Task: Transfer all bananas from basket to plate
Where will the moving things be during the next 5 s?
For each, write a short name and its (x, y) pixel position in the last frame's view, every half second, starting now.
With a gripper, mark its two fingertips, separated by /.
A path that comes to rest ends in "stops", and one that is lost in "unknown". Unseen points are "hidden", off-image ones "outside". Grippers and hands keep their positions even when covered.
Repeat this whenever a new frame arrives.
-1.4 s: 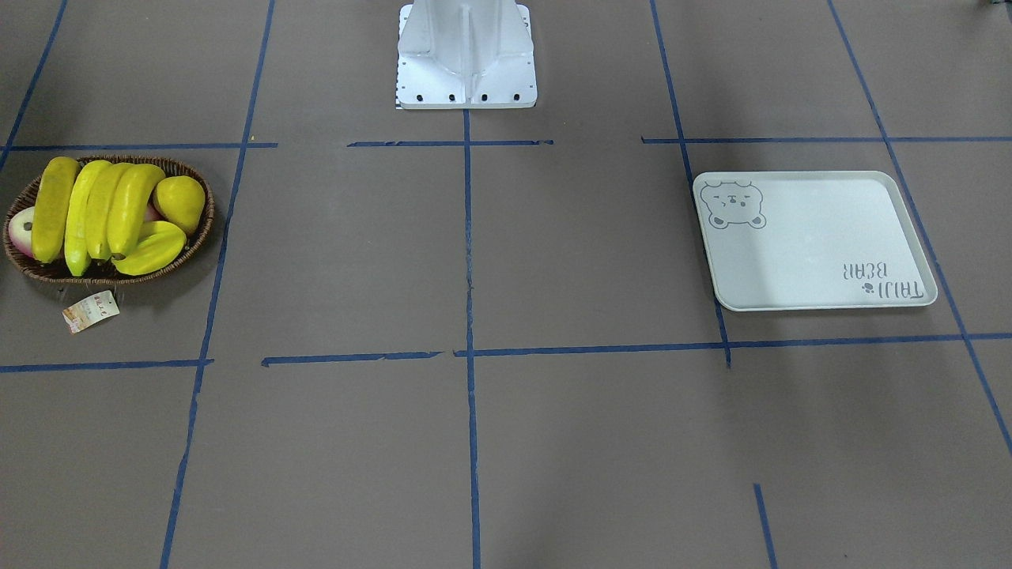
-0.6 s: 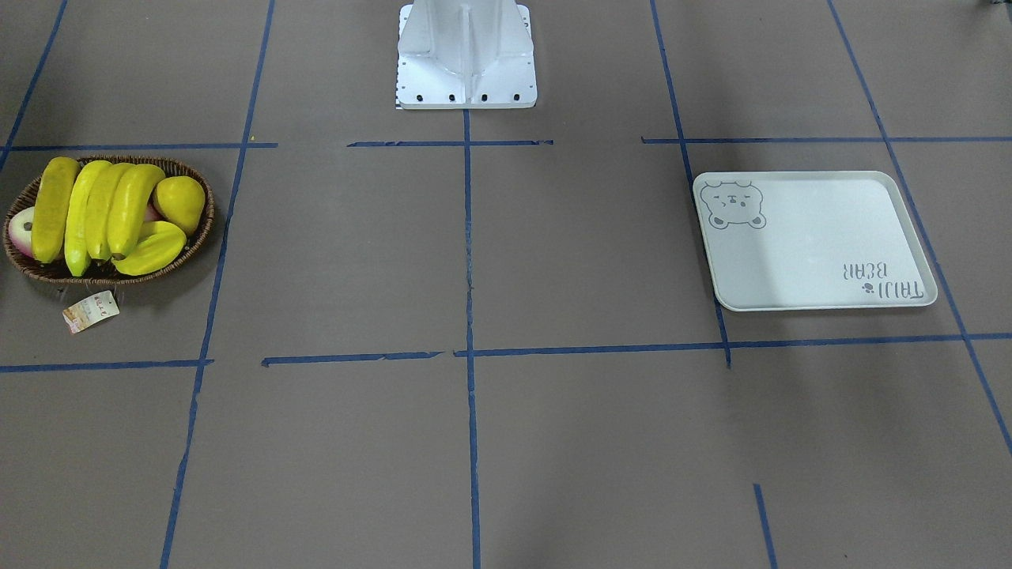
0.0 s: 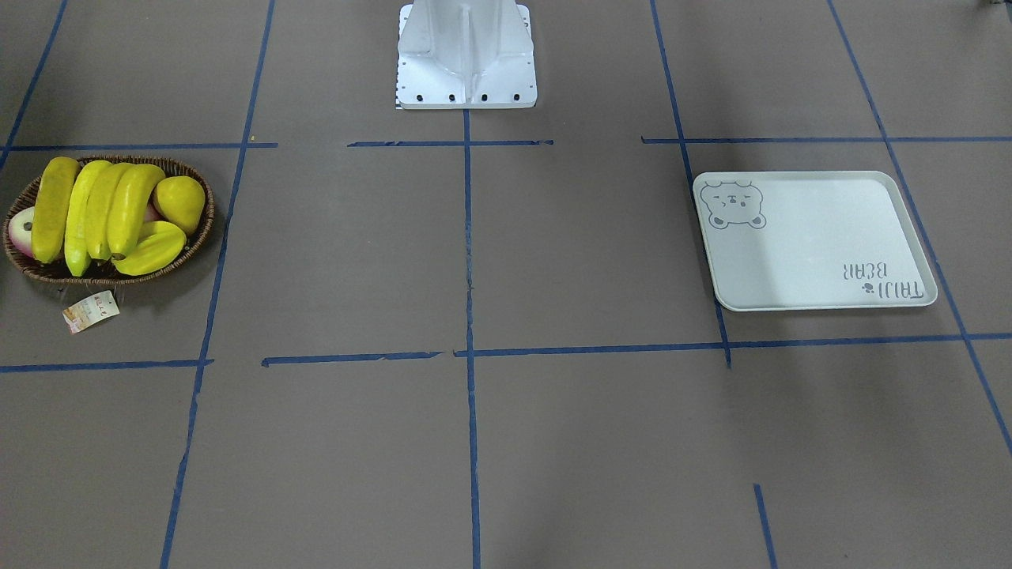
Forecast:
robot's right gripper: outside outside outside (6, 189)/outside (105, 193)/(46, 193) (147, 180)/(89, 175) (150, 171)/(94, 164) (155, 171)/(109, 166) (159, 175)/(117, 171) (165, 179)/(123, 174) (160, 178)/(130, 175)

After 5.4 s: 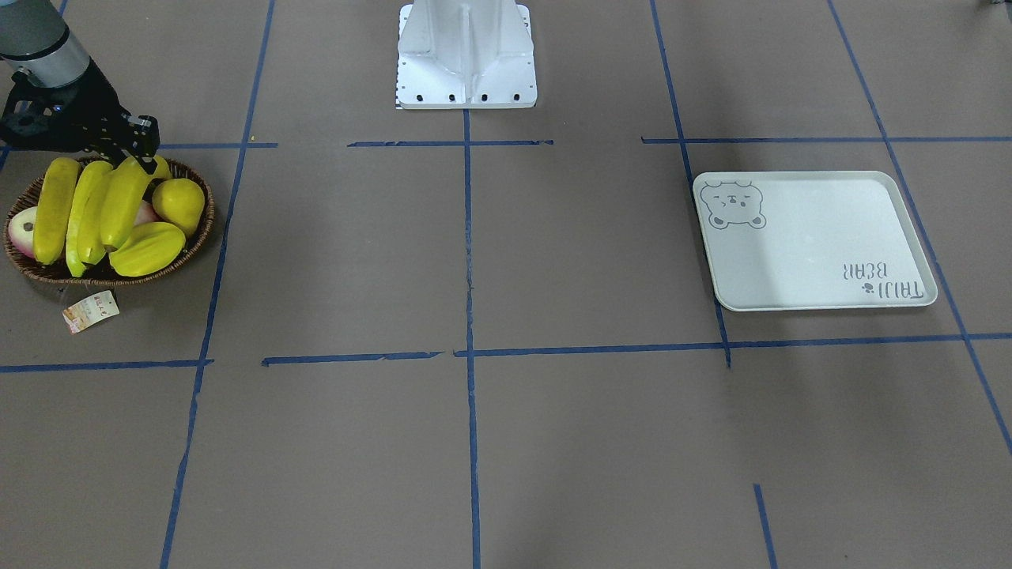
yellow banana: (125, 198) (212, 183) (300, 169) (387, 155) (466, 125) (488, 115) (494, 111) (496, 109) (495, 109) (496, 106) (578, 136)
robot's left gripper: outside outside outside (1002, 216)/(957, 200) (864, 236)/(827, 216) (653, 215)/(619, 198) (550, 147)/(514, 126) (505, 127)/(468, 106) (495, 124)/(465, 107) (489, 123)/(471, 114) (505, 146)/(490, 140)
robot's right gripper: (153, 171)/(130, 169) (156, 140)/(134, 140) (247, 130)/(226, 137) (398, 117)/(376, 128) (487, 89)/(465, 102) (504, 80)/(482, 93) (508, 75)/(487, 89) (510, 73)/(488, 87) (510, 73)/(488, 87) (512, 68)/(485, 86) (517, 44)/(464, 82)

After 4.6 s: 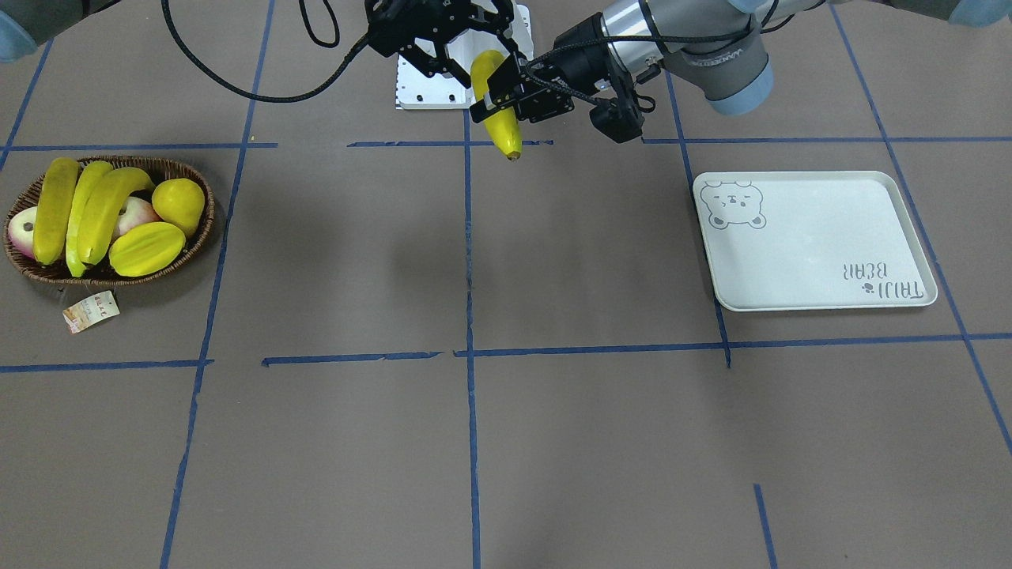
yellow banana: (496, 104) (612, 149) (727, 193) (806, 219) (842, 223) (878, 227) (880, 233) (880, 240) stops
robot's left gripper: (488, 124)/(473, 116) (526, 166)/(510, 162) (683, 230)/(665, 231) (831, 238)/(813, 242) (861, 245)/(843, 251) (883, 249)/(865, 255) (900, 243)/(869, 253) (915, 233)/(870, 247) (914, 212)/(866, 227) stops
robot's right gripper: (518, 57)/(475, 86) (511, 46)/(457, 84) (471, 81)/(415, 114) (455, 98)/(399, 128) (453, 103)/(398, 132) (454, 105)/(399, 133) (451, 107)/(396, 135) (390, 134)/(335, 155) (257, 162)/(202, 165) (183, 173)/(127, 162) (151, 185)/(96, 167)

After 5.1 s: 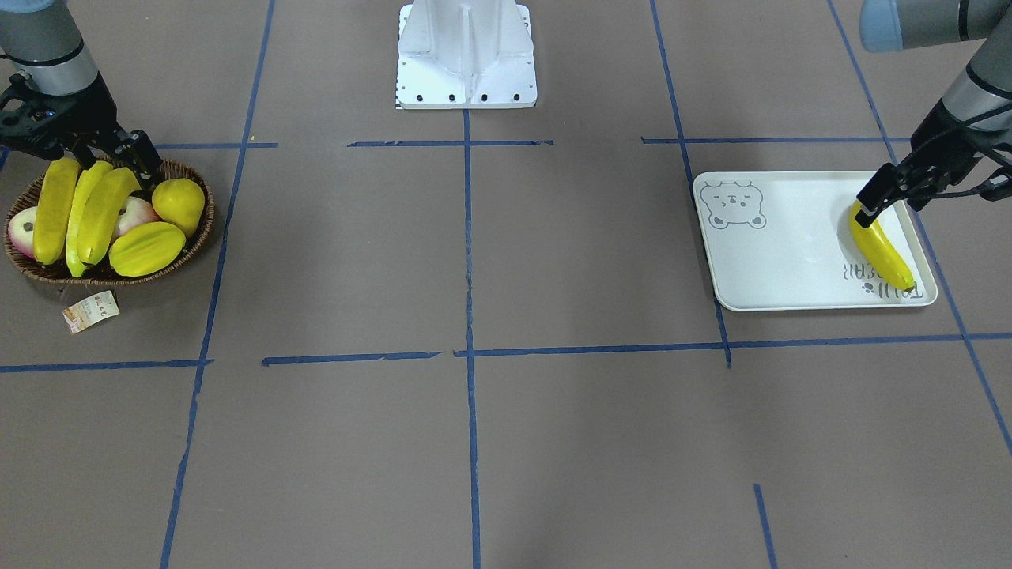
yellow banana: (106, 209) (103, 204) (100, 198) (97, 193) (166, 175) (257, 156) (401, 138) (484, 125) (501, 120) stops
robot's left gripper: (910, 209)/(862, 224) (910, 209)/(861, 223) (910, 209)/(861, 223) (909, 209)/(860, 224) (907, 209)/(858, 223) (862, 220)/(810, 225) (685, 188)/(642, 179) (592, 152)/(553, 137) (546, 136)/(504, 117) (522, 134)/(480, 114) (504, 135)/(488, 128)
robot's right gripper: (148, 188)/(94, 169) (138, 201)/(86, 181) (132, 200)/(101, 189) (125, 184)/(103, 177) (109, 134)/(85, 133) (284, 128)/(261, 137) (442, 112)/(418, 124) (495, 97)/(473, 111) (507, 91)/(485, 105) stops

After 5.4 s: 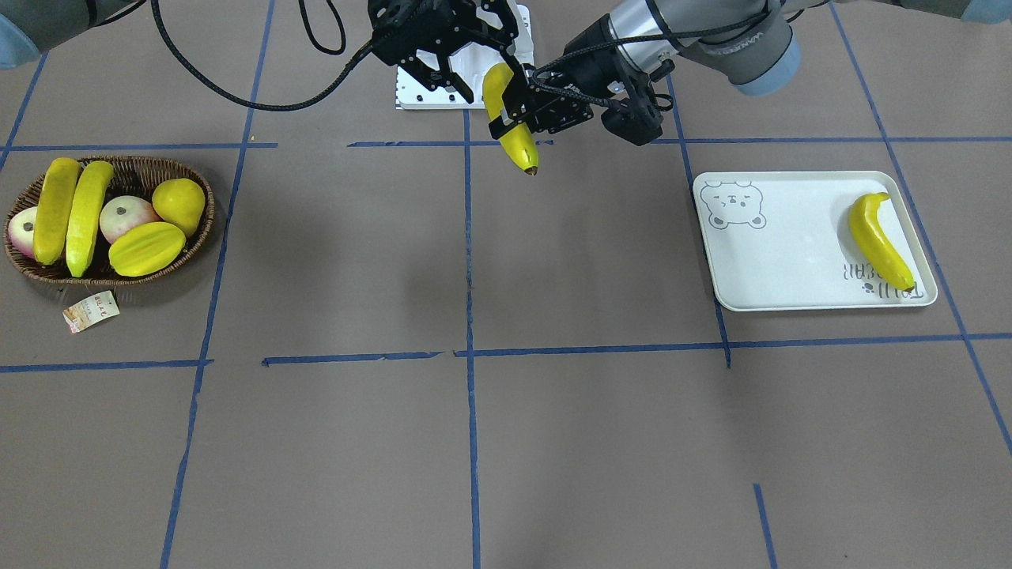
yellow banana: (509, 119) (592, 165) (705, 199) (815, 224) (829, 237) (837, 243) stops
robot's left gripper: (507, 139)/(492, 133) (568, 181)/(555, 180) (732, 226)/(719, 229) (830, 246)/(815, 252) (850, 249)/(827, 259) (858, 223)/(817, 237) (855, 199)/(815, 208) (846, 191)/(808, 198) (842, 188)/(805, 195) (836, 187)/(800, 196) (834, 188)/(799, 196)
robot's right gripper: (519, 75)/(478, 101) (508, 62)/(451, 99) (474, 79)/(417, 111) (469, 87)/(411, 118) (468, 87)/(410, 118) (419, 92)/(362, 119) (273, 133)/(216, 143) (155, 144)/(87, 152) (72, 142)/outside (78, 153)/(7, 167) (84, 158)/(17, 171)

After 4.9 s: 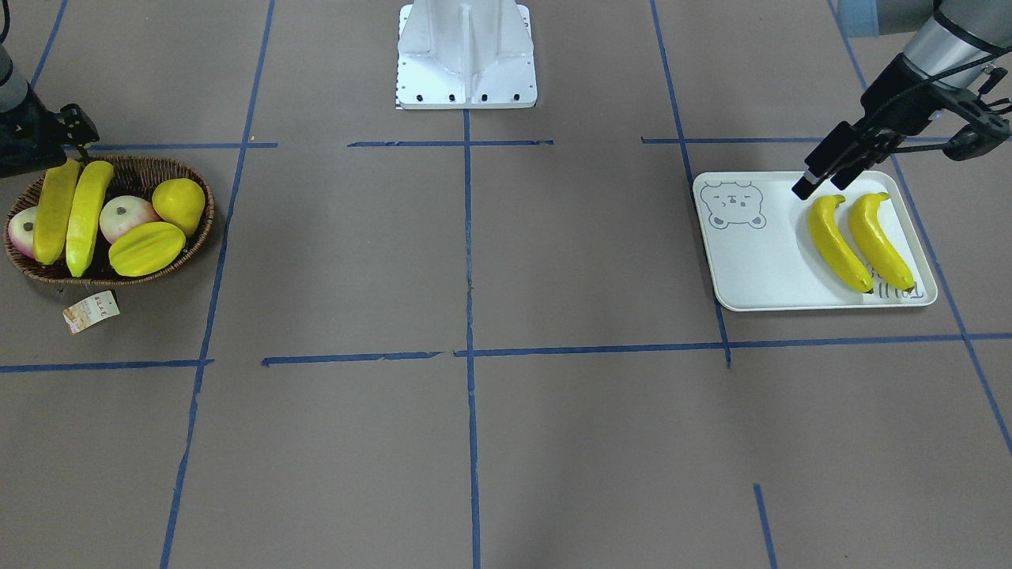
darker yellow banana: (54, 209) (52, 209) (51, 210) (49, 210) (25, 201) (128, 185) (268, 167) (409, 148) (466, 132) (485, 117) (489, 114)
robot's left gripper: (834, 188)/(799, 196) (833, 188)/(797, 196) (832, 188)/(797, 196) (832, 188)/(797, 197) (832, 188)/(797, 197) (828, 188)/(792, 196) (785, 193)/(747, 196) (670, 169)/(635, 159) (578, 148)/(543, 132) (521, 129)/(483, 111) (501, 122)/(463, 103)
robot's right gripper: (85, 156)/(17, 170) (85, 166)/(19, 179) (80, 170)/(27, 181) (68, 172)/(38, 178) (39, 162)/(7, 169) (141, 165)/(112, 177) (365, 142)/(339, 154) (460, 112)/(436, 125) (492, 89)/(470, 105) (505, 77)/(483, 94) (510, 73)/(488, 90)

